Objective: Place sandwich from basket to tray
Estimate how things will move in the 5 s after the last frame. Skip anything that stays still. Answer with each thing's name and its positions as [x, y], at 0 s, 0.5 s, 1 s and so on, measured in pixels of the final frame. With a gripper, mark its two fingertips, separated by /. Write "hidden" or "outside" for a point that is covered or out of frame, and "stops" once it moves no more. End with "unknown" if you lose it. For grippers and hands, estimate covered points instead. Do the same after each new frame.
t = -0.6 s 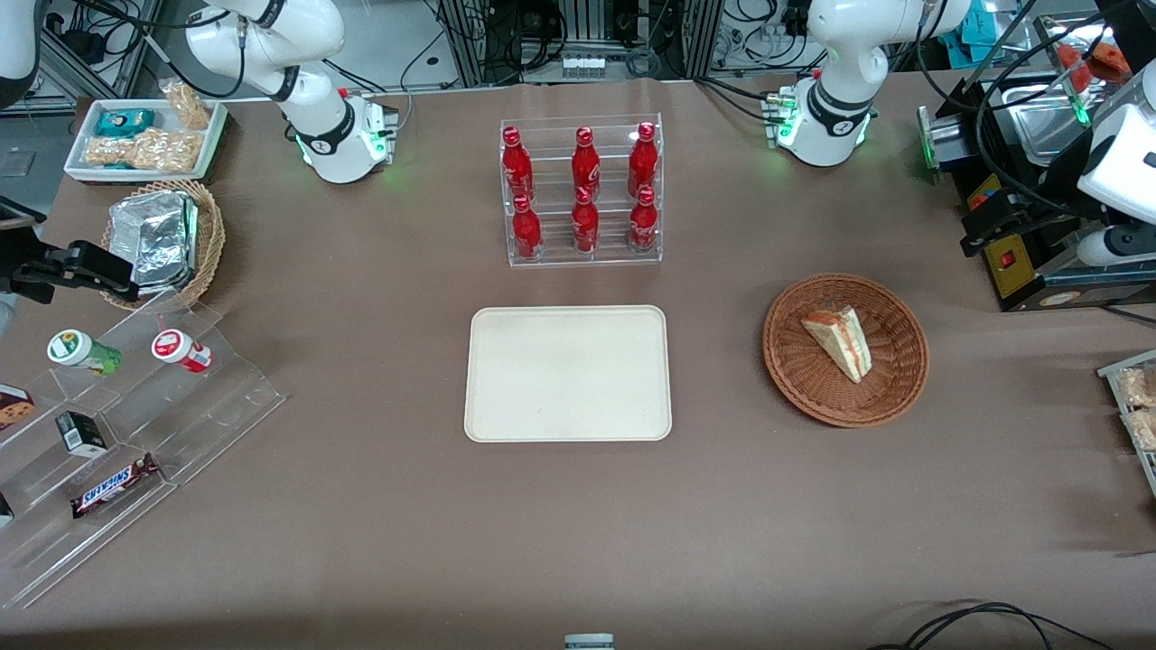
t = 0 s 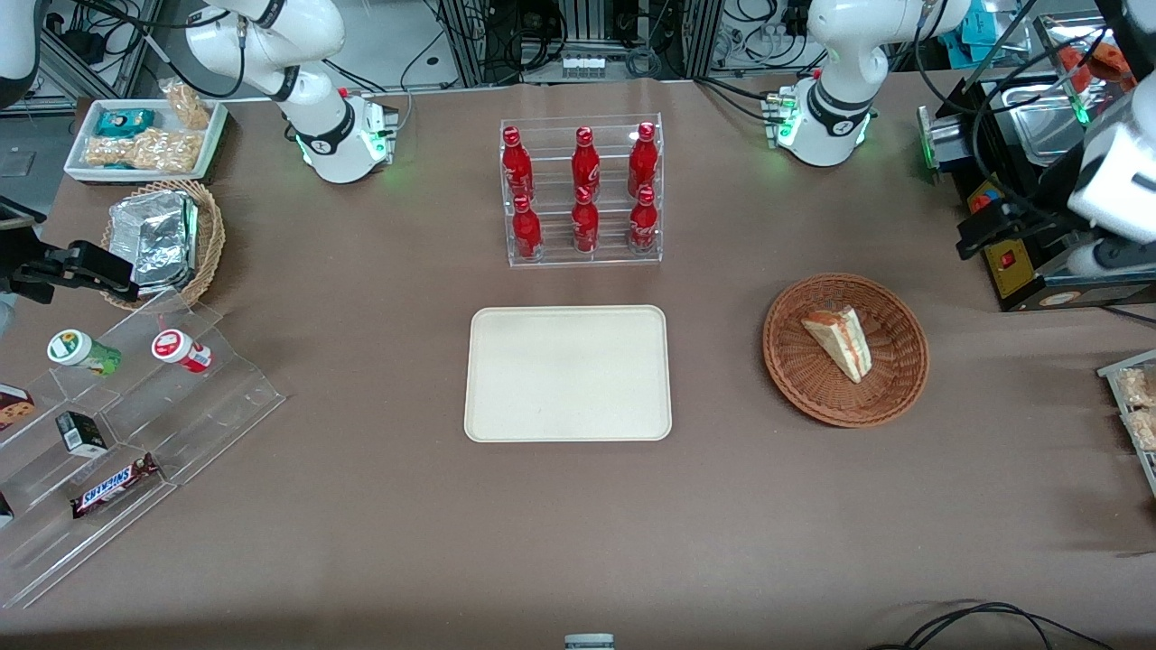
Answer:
triangular sandwich: [840, 341] [840, 341] [840, 341] [841, 344] [842, 345] [843, 350] [749, 343] [649, 338] [604, 355] [567, 370] [567, 370]
gripper: [963, 253]/[1034, 241] [920, 310]/[971, 283] [864, 339]/[900, 306] [826, 346]/[861, 315] [820, 344]/[852, 316] [835, 340]/[843, 332] [767, 329]/[775, 325] [639, 302]/[647, 301] [589, 332]/[596, 332] [556, 353]/[582, 352] [622, 370]/[680, 357]

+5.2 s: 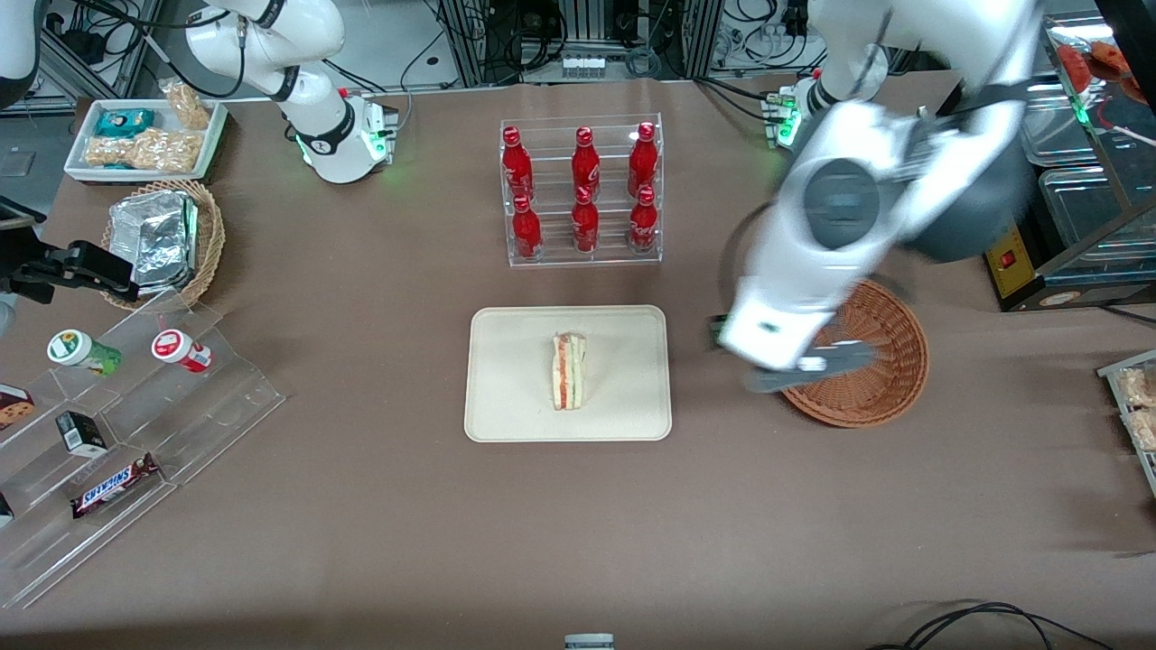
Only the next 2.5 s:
gripper: [723, 348]/[787, 331] [945, 303]/[1014, 279] [971, 230]/[1045, 208] [986, 218]/[1064, 208] [990, 230]/[1066, 221] [989, 243]/[1064, 231]

